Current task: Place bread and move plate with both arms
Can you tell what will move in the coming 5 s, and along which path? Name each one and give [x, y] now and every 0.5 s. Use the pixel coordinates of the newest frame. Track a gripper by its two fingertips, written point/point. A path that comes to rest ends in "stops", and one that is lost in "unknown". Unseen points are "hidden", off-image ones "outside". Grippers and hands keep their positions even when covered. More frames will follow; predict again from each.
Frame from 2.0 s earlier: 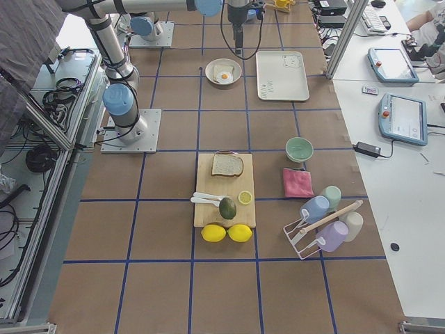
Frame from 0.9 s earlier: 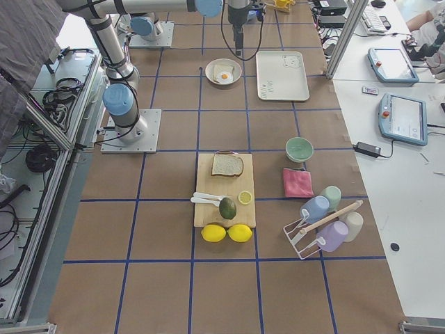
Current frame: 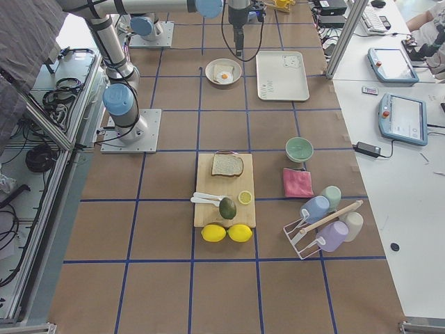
robot's right gripper: [237, 43]/[238, 56] [237, 43]/[239, 56] [237, 43]/[239, 56] [244, 58]/[244, 73] [242, 96]/[238, 115] [238, 139]/[235, 159] [235, 157]/[233, 176] [233, 162]/[232, 180] [231, 164]/[230, 178] [229, 169]/[228, 174] [227, 171]/[227, 174]

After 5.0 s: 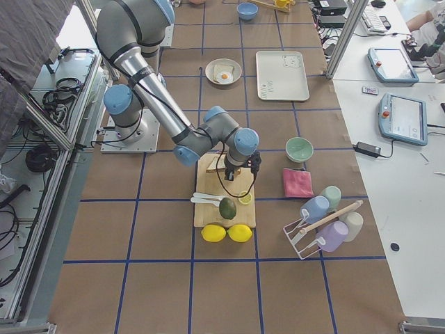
slice of bread: [223, 163] [229, 140] [236, 117] [232, 94] [227, 71] [226, 64] [225, 65] [225, 67] stops
robot's right gripper: [227, 171]/[227, 173] [228, 155]/[228, 157] [240, 117]/[240, 118] [238, 71]/[237, 72] [232, 58]/[232, 60] [227, 61]/[227, 62] [227, 59]/[227, 61] [227, 57]/[227, 58] [224, 57]/[224, 58] [222, 60]/[222, 62] [224, 63]/[224, 65]

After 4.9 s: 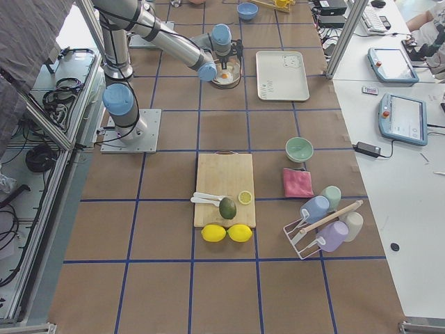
robot's left gripper: outside outside outside outside outside outside outside/[233, 2] [224, 24]/[229, 32] [218, 46]/[222, 53] [217, 54]/[221, 61] [217, 60]/[219, 62]
robot's right gripper: [223, 62]/[223, 63] [225, 63]/[225, 70] [228, 56]/[230, 71] [241, 47]/[242, 63] [250, 38]/[253, 53] [245, 30]/[249, 44] [242, 30]/[244, 45] [245, 35]/[248, 47] [246, 39]/[249, 52] stops

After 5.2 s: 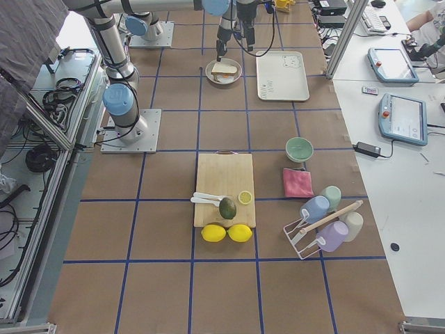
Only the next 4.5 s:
slice of bread: [225, 68] [230, 62] [245, 59] [267, 59] [278, 61] [280, 66] stops
white plate with egg toast: [224, 71] [230, 65] [245, 62] [266, 61] [278, 64] [280, 68] [280, 70] stops
robot's left gripper: [218, 62]/[218, 62] [221, 57]/[221, 57] [236, 45]/[237, 46] [256, 46]/[257, 46] [269, 55]/[269, 56] [269, 61]/[269, 61] [267, 48]/[272, 50] [247, 16]/[255, 20] outside outside

